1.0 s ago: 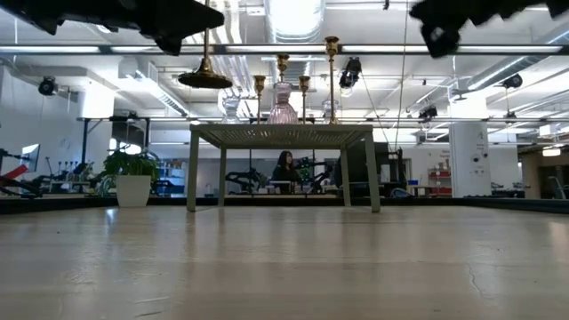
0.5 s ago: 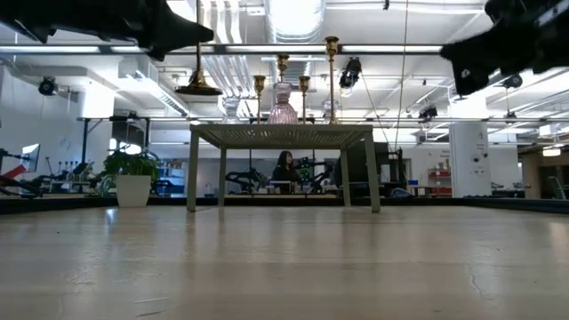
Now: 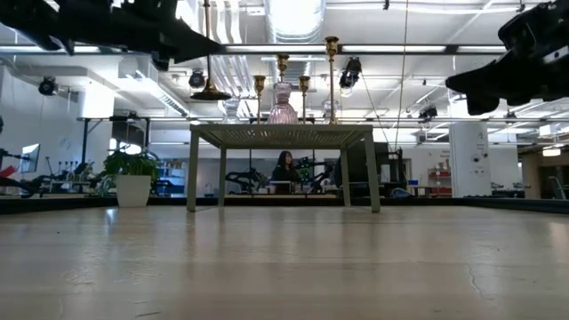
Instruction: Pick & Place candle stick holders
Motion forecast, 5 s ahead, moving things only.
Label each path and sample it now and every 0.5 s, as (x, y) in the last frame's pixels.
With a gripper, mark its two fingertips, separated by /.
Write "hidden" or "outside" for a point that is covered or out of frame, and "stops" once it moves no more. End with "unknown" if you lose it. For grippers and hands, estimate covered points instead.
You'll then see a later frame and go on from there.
tall brass candlestick holder: (209, 48) (220, 55) (230, 62) (240, 70) (242, 78) stops
robot's left gripper: (214, 20)/(214, 20) (226, 37)/(226, 37) (235, 44)/(235, 44) (243, 55)/(243, 55) (245, 66)/(245, 66) (244, 70)/(244, 70) (244, 73)/(244, 73) (240, 76)/(248, 72) (232, 76)/(246, 69) (223, 42)/(225, 19) (208, 3)/outside
robot's right gripper: (447, 80)/(447, 80) (445, 96)/(445, 96) stops

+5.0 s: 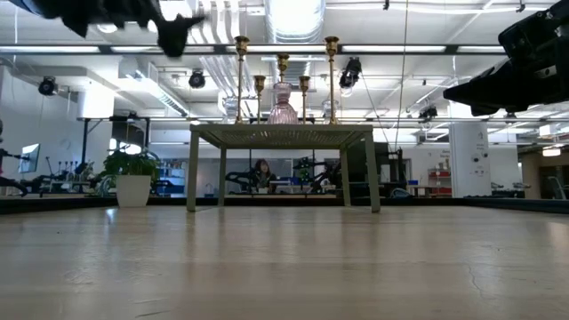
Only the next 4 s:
robot's left gripper: (208, 3)/outside outside (114, 7)/outside (120, 28)/(80, 12) (120, 30)/(81, 11) stops
robot's right gripper: (445, 96)/(445, 96) (445, 96)/(445, 96) (445, 96)/(445, 96) (445, 96)/(445, 96) (445, 96)/(445, 96) (445, 96)/(445, 96) (454, 71)/(454, 71) (458, 74)/(458, 74) (457, 76)/(457, 76)

